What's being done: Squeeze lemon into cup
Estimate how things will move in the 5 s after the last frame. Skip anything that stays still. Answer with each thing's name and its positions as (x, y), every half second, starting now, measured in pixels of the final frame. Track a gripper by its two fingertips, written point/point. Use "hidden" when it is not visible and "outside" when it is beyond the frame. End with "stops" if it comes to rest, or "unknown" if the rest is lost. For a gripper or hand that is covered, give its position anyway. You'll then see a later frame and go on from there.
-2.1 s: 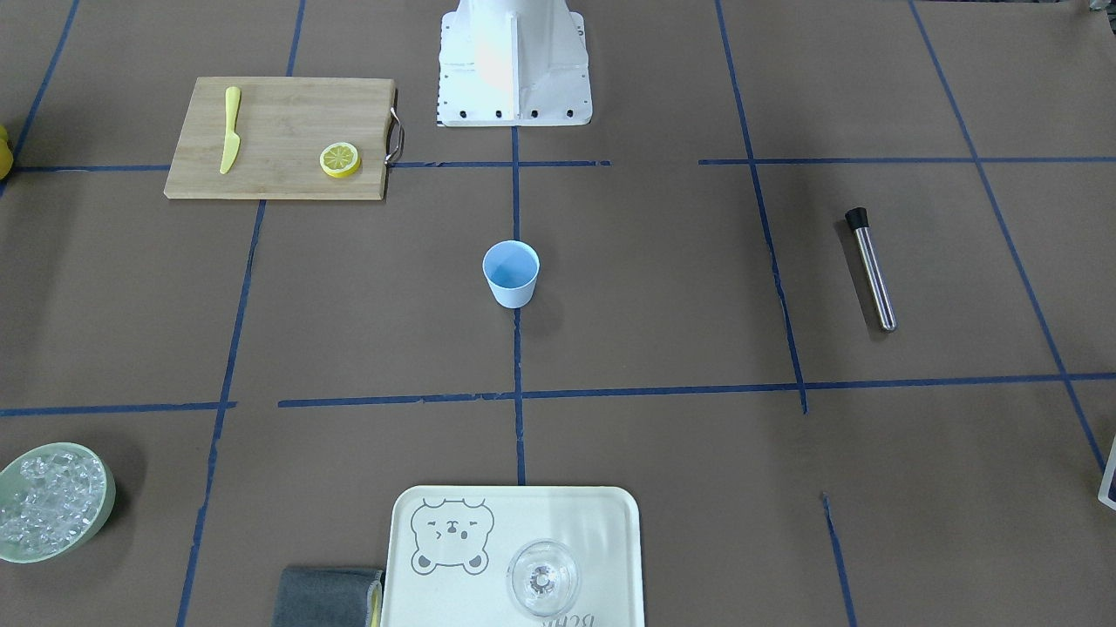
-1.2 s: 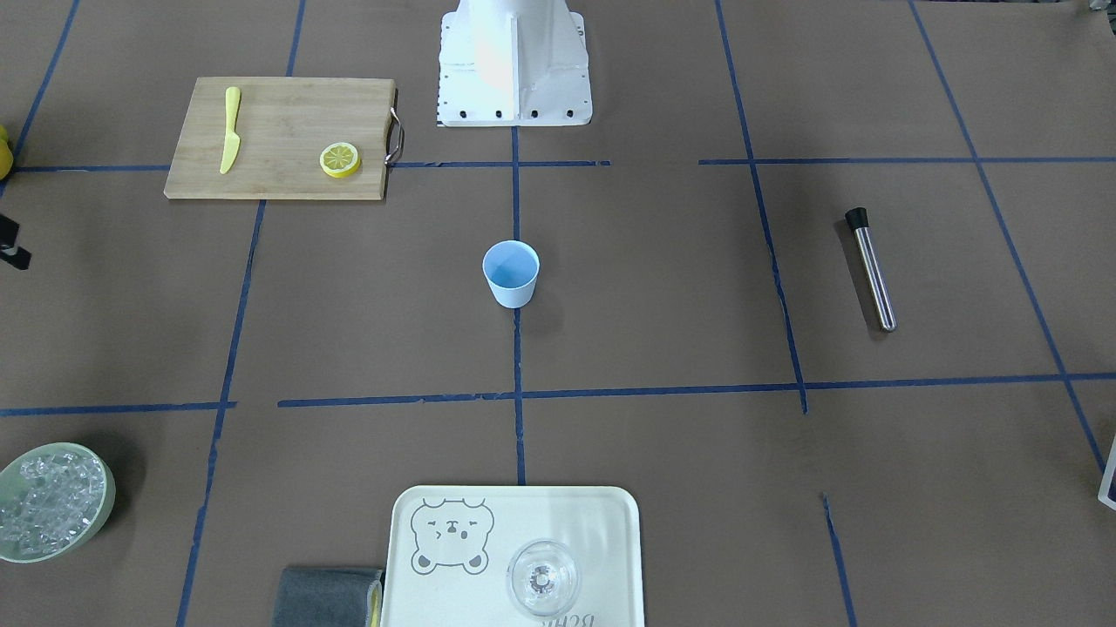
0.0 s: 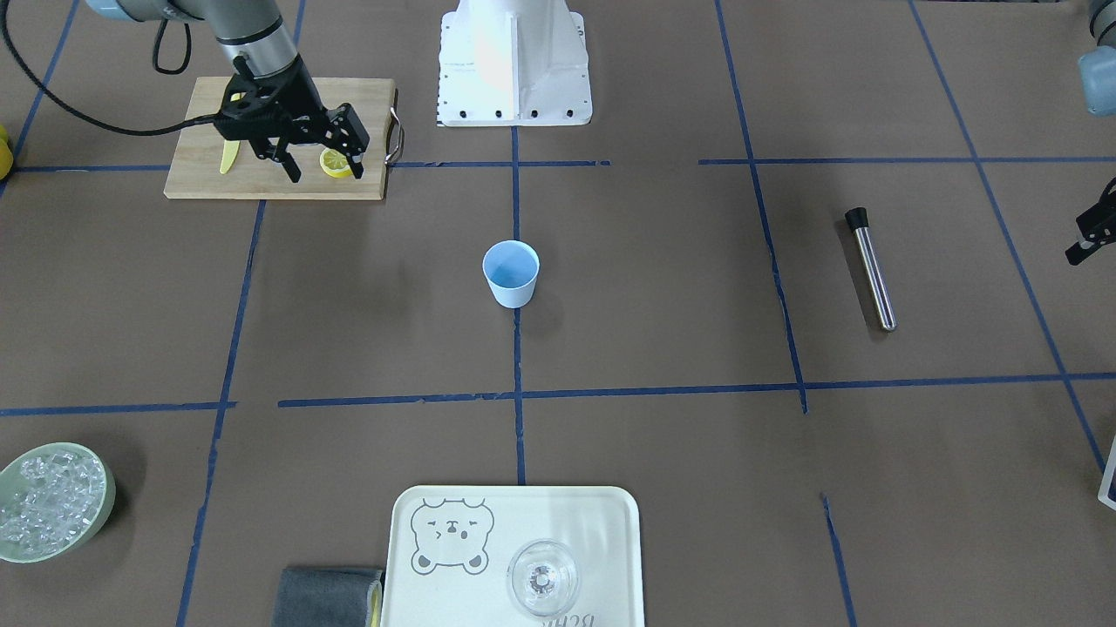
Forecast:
robot's right gripper: (357, 177)/(299, 180) (382, 165)/(327, 168) (368, 167)/(314, 169) (361, 167)/(306, 169) (365, 168)/(311, 169) (365, 167)/(311, 168) (367, 166)/(313, 168) (373, 161)/(323, 163) (370, 162)/(320, 163) (368, 163)/(318, 164) (362, 166)/(324, 167)

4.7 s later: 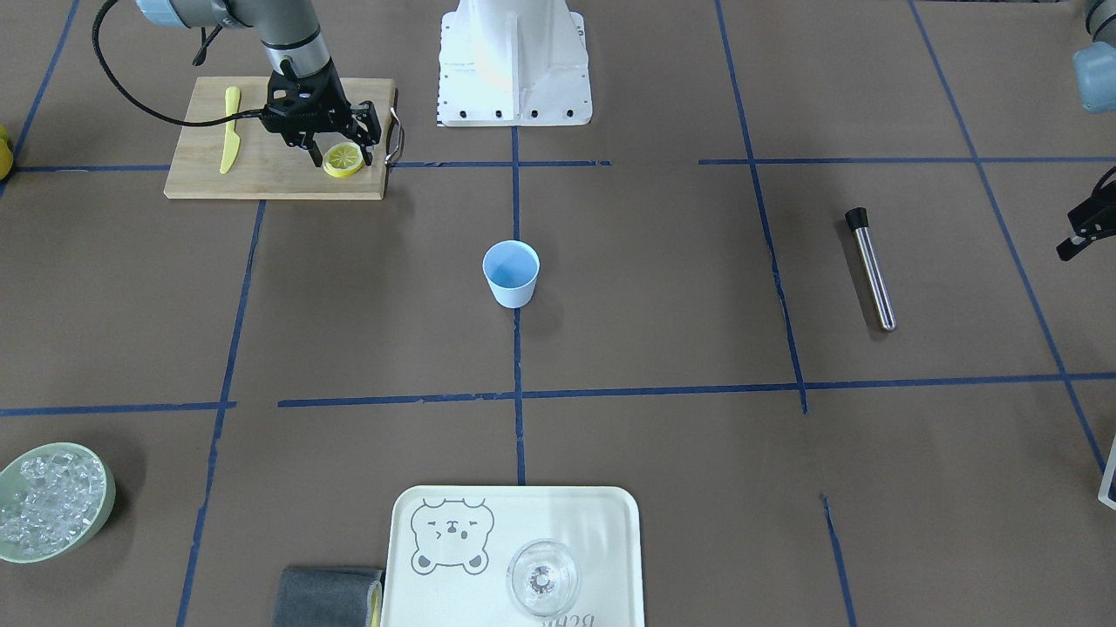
lemon slice: (344, 157) (342, 156) (341, 155) (341, 156) (343, 160) (346, 164) (375, 181) (430, 210) (484, 239) (500, 246) (507, 247)
lemon slice: (344, 160) (344, 160) (344, 160) (343, 165) (343, 181) (342, 198) stops
robot's right gripper: (366, 164)/(320, 165) (362, 166)/(326, 167) (360, 166)/(325, 167) (358, 163)/(321, 164) (355, 162)/(318, 163) (353, 173)/(319, 173) (399, 168)/(362, 167) (457, 202)/(418, 200) (509, 252)/(469, 247) (524, 262)/(484, 257) (528, 257)/(486, 252)

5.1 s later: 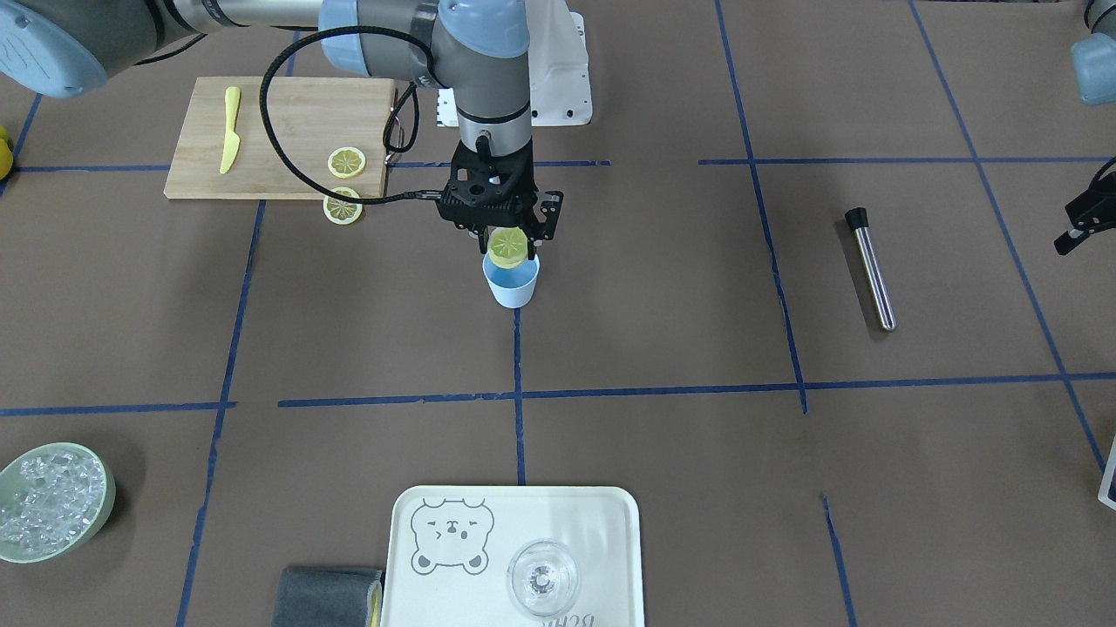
lemon slice: (507, 247) (509, 269) stops
steel muddler with black tip: (870, 268) (870, 268) (870, 268) (870, 268) (870, 268) (870, 268) (870, 268) (869, 268) (867, 268) (856, 283) (843, 301)
robot's left gripper: outside/(1062, 251) outside/(1062, 251) (1059, 270)/(994, 258) (980, 259)/(920, 255) (944, 254)/(884, 255) (921, 266)/(865, 268) (912, 284)/(857, 285) (900, 286)/(845, 286) (880, 287)/(856, 288) (874, 284)/(857, 283) (862, 293)/(843, 290)
robot's right gripper: (528, 257)/(486, 252) (534, 256)/(475, 248) (508, 259)/(442, 253) (369, 271)/(293, 274) (179, 280)/(92, 295) (68, 272)/outside (57, 277)/outside stops

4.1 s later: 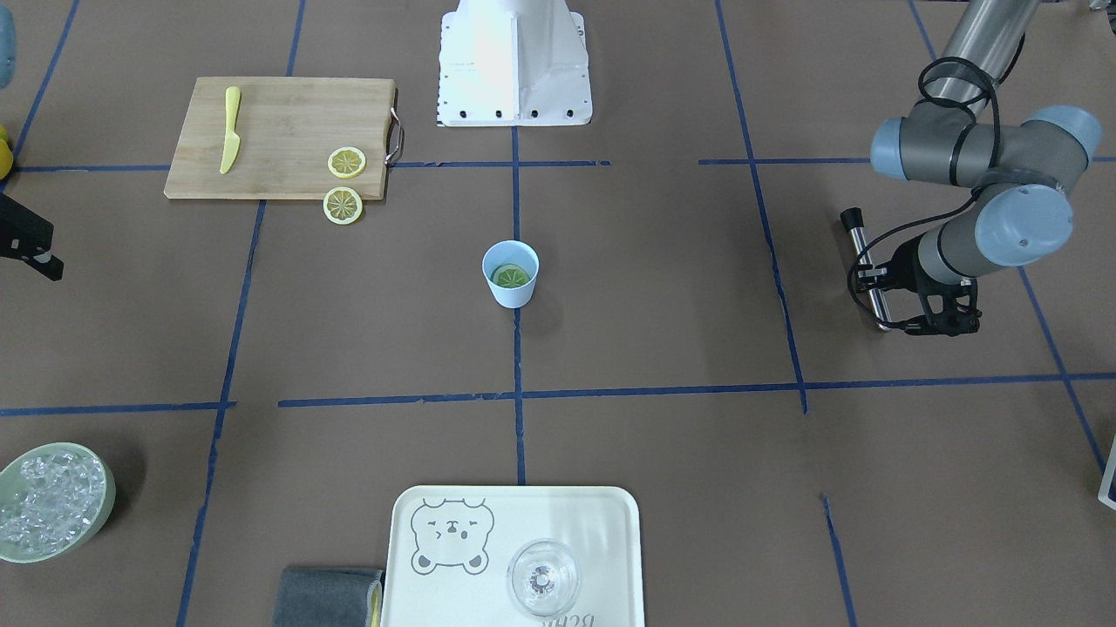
steel muddler with black tip: (867, 268) (853, 287) (840, 305) (827, 324) (760, 304) (699, 280) (626, 257) (550, 234) (517, 227) (512, 231) (508, 236)
robot's left gripper: (879, 287)/(858, 287) (871, 282)/(854, 281) (861, 301)/(841, 299) (839, 335)/(815, 335) (774, 315)/(747, 311) (725, 294)/(695, 289) (612, 243)/(585, 234) (546, 232)/(521, 222) (520, 234)/(497, 225) (514, 228)/(493, 220) (515, 237)/(494, 230)
robot's right gripper: (57, 274)/outside (56, 272)/outside (54, 271)/outside (53, 272)/outside (52, 272)/outside (3, 268)/outside outside outside stops

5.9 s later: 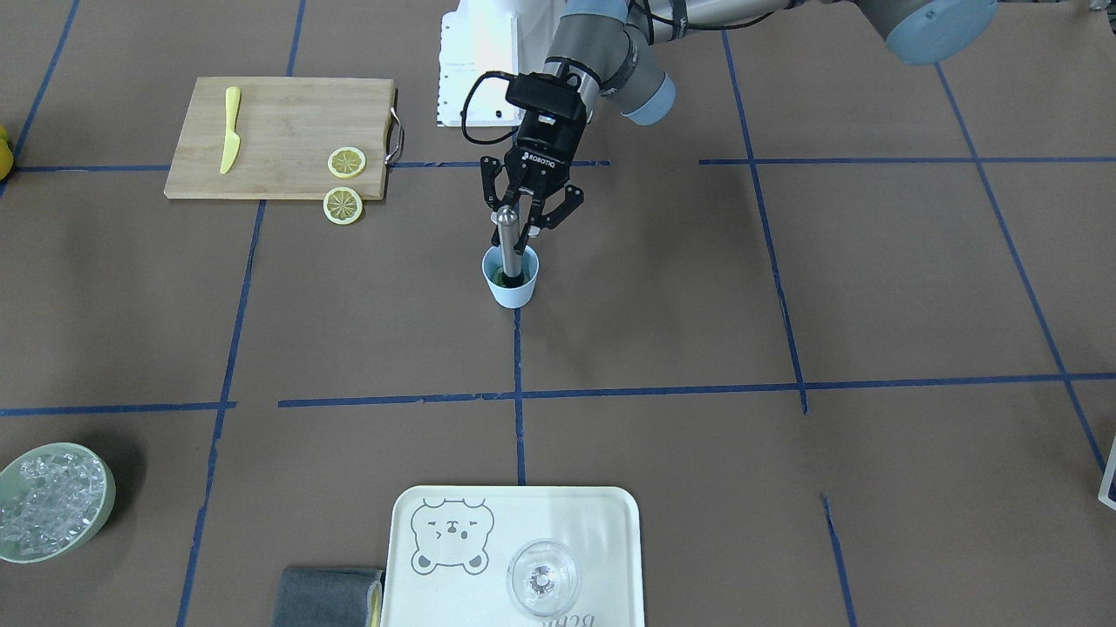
steel muddler with black tip: (509, 249) (506, 240) (509, 232) (575, 237) (640, 241) (709, 245) (814, 236) (919, 227) (919, 227) (895, 234) (870, 242)
robot's left gripper: (516, 249)/(497, 242) (515, 247)/(495, 240) (512, 227)/(490, 219) (511, 190)/(487, 178) (574, 205)/(548, 191) (721, 256)/(695, 239) (856, 252)/(831, 237) (938, 249)/(916, 241) (948, 234)/(928, 232) (924, 236)/(904, 236) (879, 262)/(860, 261)

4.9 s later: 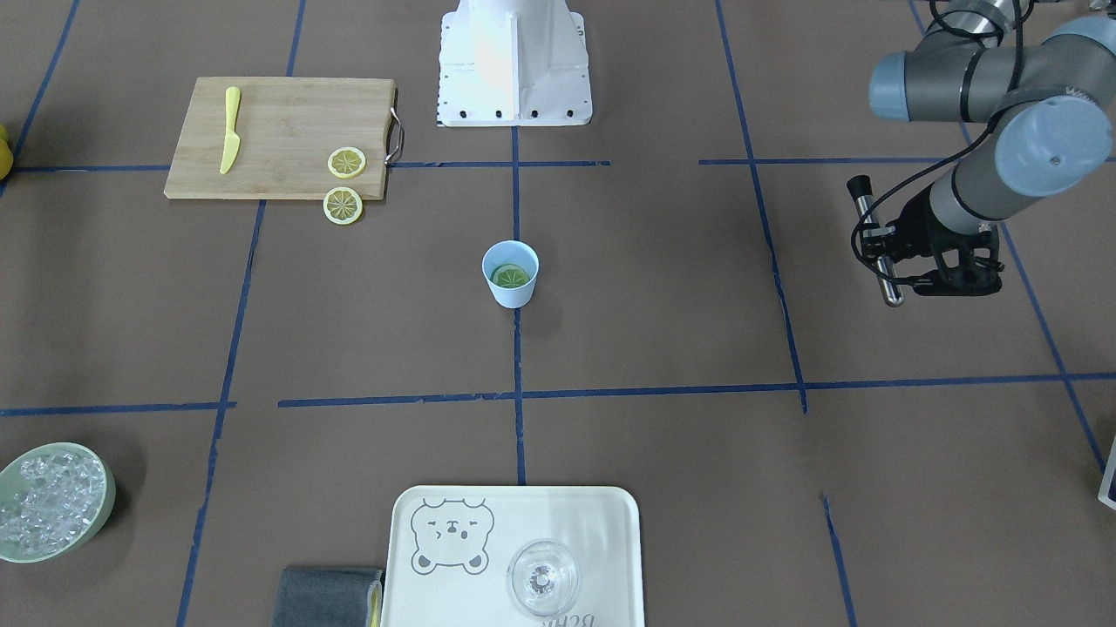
steel muddler with black tip: (875, 240) (836, 253) (827, 261) (821, 268) (818, 273) stops
robot's left gripper: (886, 259)/(867, 258) (843, 271)/(825, 270) (831, 286)/(813, 285) (830, 288)/(812, 289) (833, 293)/(807, 294) (844, 292)/(788, 293) (901, 306)/(835, 302) (1100, 328)/(1019, 314) outside outside outside

